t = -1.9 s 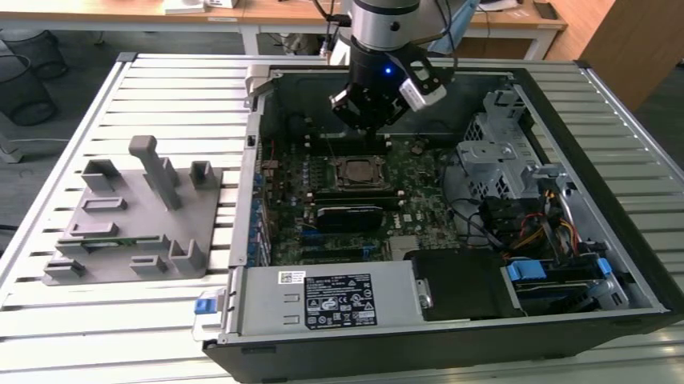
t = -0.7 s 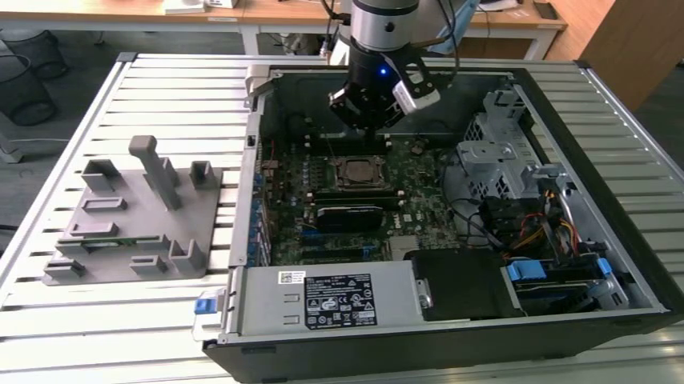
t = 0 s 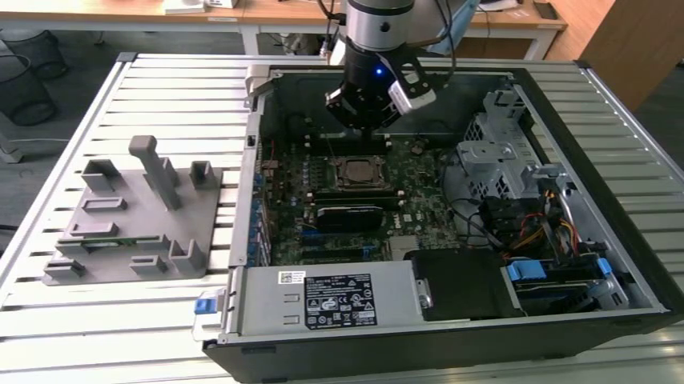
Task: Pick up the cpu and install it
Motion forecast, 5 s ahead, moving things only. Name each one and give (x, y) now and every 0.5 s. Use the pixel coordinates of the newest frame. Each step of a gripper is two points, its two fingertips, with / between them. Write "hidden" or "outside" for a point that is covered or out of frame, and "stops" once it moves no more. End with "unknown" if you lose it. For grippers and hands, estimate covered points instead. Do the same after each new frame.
gripper: (364, 150)/(363, 150) (360, 150)/(360, 150) (357, 150)/(357, 150) (354, 150)/(354, 150) (352, 150)/(352, 150) (350, 150)/(349, 150) (346, 150)/(346, 150) (343, 150)/(343, 151) (341, 151)/(340, 151) (338, 151)/(338, 151) (334, 151)/(334, 151)

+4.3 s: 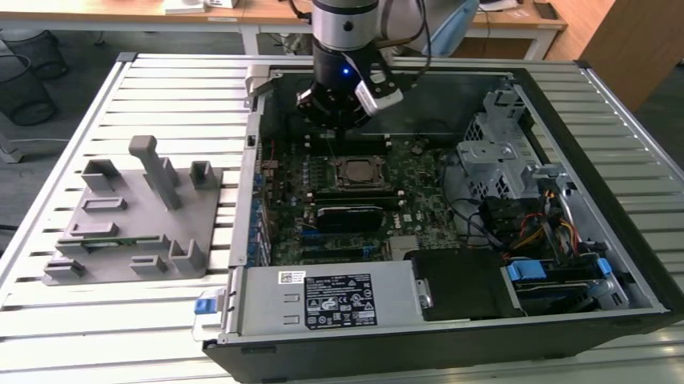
gripper: (339, 151)/(339, 151) (336, 151)/(336, 151) (333, 151)/(332, 151) (331, 151)/(331, 151) (330, 151)/(330, 151) (328, 151)/(328, 151) (327, 151)/(326, 151) (325, 151)/(324, 151) (322, 151)/(322, 151) stops

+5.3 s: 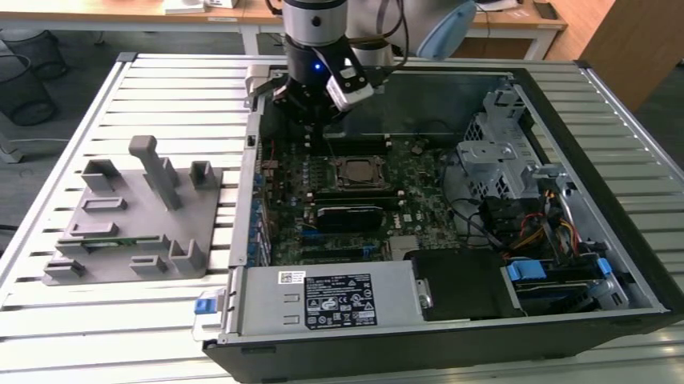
gripper: (318, 147)/(318, 147) (317, 146)/(317, 146) (317, 144)/(316, 144) (317, 143)/(316, 143) (317, 142)/(316, 142) (318, 142)/(318, 142) (320, 142)/(320, 142) (324, 142)/(323, 142) (328, 142)/(327, 142) (334, 142)/(334, 142) (340, 142)/(339, 142)

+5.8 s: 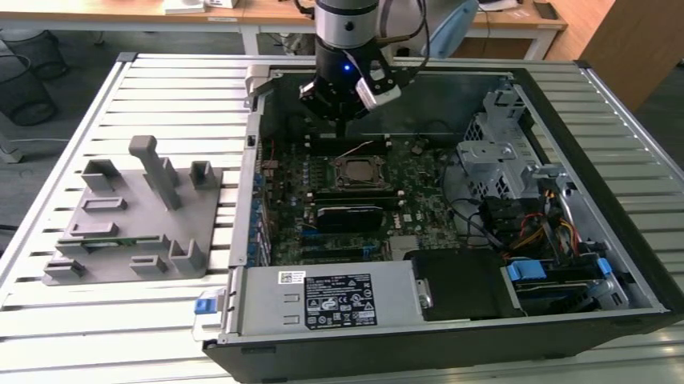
gripper: (340, 140)/(339, 140) (341, 143)/(341, 143) (345, 146)/(345, 146) (348, 148)/(347, 148) (349, 149)/(349, 149) (351, 149)/(351, 149) (354, 150)/(353, 150) stops

